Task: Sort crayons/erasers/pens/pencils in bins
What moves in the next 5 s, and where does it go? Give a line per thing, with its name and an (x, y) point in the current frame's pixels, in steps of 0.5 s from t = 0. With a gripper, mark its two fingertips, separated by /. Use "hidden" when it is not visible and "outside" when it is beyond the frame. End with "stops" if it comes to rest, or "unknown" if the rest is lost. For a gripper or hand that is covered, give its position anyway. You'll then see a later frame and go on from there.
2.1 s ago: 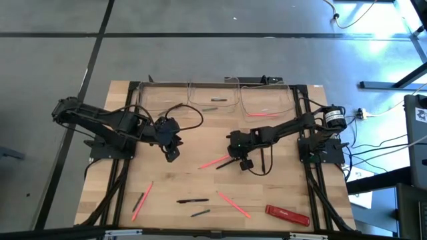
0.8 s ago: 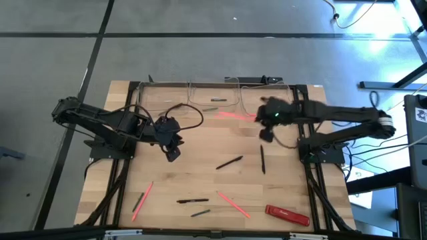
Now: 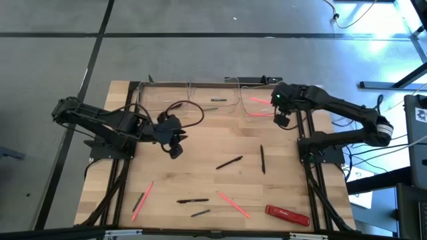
pink pencil: (267, 102) (266, 103) (261, 110) stops
pink pencil: (142, 201) (142, 201) (142, 201) (142, 201) (142, 201) (142, 201) (142, 201) (142, 202) (142, 202) (144, 209) (138, 222)
robot's left gripper: (186, 133)/(187, 136) (189, 133)/(190, 136) (187, 133)/(188, 136) (178, 145)/(180, 147) (156, 183)/(160, 185) (147, 193)/(150, 195) (141, 193)/(145, 194) (140, 194)/(143, 195) (138, 196)/(141, 198) stops
robot's right gripper: (281, 107)/(282, 106) (279, 106)/(280, 104) (275, 102)/(278, 97) (256, 125)/(255, 119) (251, 142)/(248, 135) (249, 141)/(246, 134) stops

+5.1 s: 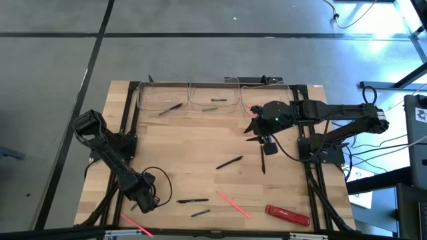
dark green crayon: (137, 203) (138, 203) (139, 204) (139, 204) hidden (165, 183) hidden hidden hidden hidden (207, 91)
robot's left gripper: (139, 198)/(142, 200) (143, 196)/(146, 198) (142, 197)/(145, 199) (144, 198)/(144, 198) (153, 194)/(153, 194) (169, 179)/(169, 180) (189, 141)/(189, 141) (202, 90)/(203, 90) (208, 89)/(208, 90) (207, 88)/(208, 90) (204, 88)/(205, 90)
robot's right gripper: (246, 141)/(244, 133) (246, 141)/(244, 133) (246, 141)/(244, 133) (246, 141)/(244, 133) (246, 141)/(244, 133) (246, 141)/(244, 133) (246, 141)/(244, 133) (244, 134)/(243, 127) (243, 129)/(243, 122) stops

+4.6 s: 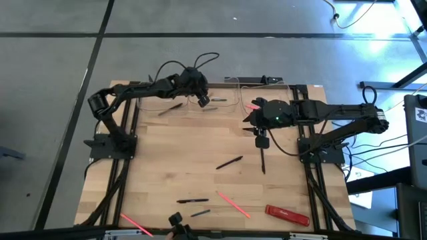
robot's left gripper: (207, 87)/(208, 90) (199, 93)/(200, 96) (169, 141)/(169, 145) (148, 193)/(147, 196) (144, 230)/(143, 234) outside outside outside (151, 235)/(150, 238) (153, 216)/(153, 219) (146, 220)/(146, 223)

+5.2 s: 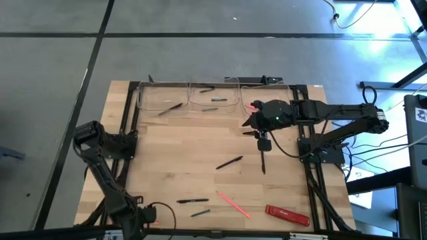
pink pencil: (140, 219) (140, 219) (139, 218) (139, 210) (139, 208) (139, 206) (139, 206) (139, 207) (139, 206) (140, 205) (153, 192)
robot's left gripper: (140, 225)/(140, 229) (138, 223)/(138, 227) (139, 222)/(138, 225) (146, 210)/(146, 214) (142, 210)/(143, 214) (129, 216)/(130, 219) (138, 204)/(139, 207) (144, 202)/(145, 205) (145, 203)/(146, 206) (146, 201)/(146, 202) (156, 193)/(156, 193)

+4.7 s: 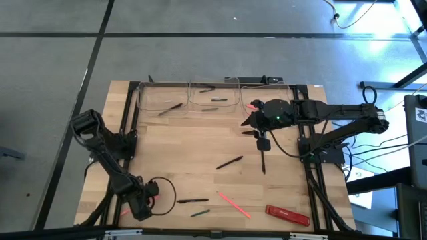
pink pencil: (141, 204) (160, 184) (179, 164) (193, 144) (206, 123) (219, 111) (222, 110) (222, 110) (222, 110) (223, 110) (230, 106)
robot's left gripper: (147, 200)/(147, 200) (165, 187)/(165, 187) (185, 162)/(185, 162) (201, 143)/(201, 143) (213, 116)/(213, 116) (226, 107)/(226, 108) (229, 106)/(229, 106) stops
robot's right gripper: (242, 133)/(241, 126) (242, 133)/(241, 126) (242, 133)/(242, 126) (243, 133)/(242, 126) (247, 132)/(247, 125) (248, 124)/(249, 117) (238, 109)/(241, 103) (234, 108)/(236, 101) (230, 107)/(232, 100) stops

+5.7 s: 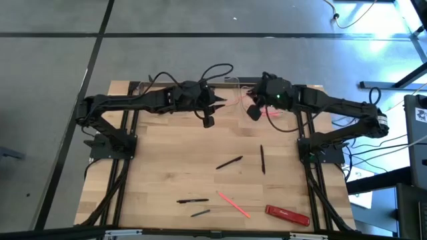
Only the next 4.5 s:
pink pencil: (241, 100) (259, 98) stops
robot's left gripper: (224, 100)/(225, 105) (222, 104)/(223, 109) (222, 105)/(223, 109) (221, 106)/(222, 110) (203, 123)/(204, 127) (184, 163)/(183, 167) (181, 193)/(180, 197) (182, 203)/(181, 207) (184, 199)/(183, 203) (184, 196)/(183, 200)
robot's right gripper: (247, 93)/(248, 92) (264, 92)/(265, 91) (262, 97)/(263, 96) (262, 100)/(265, 95) (257, 107)/(259, 102) (254, 136)/(253, 129) (257, 151)/(255, 144) stops

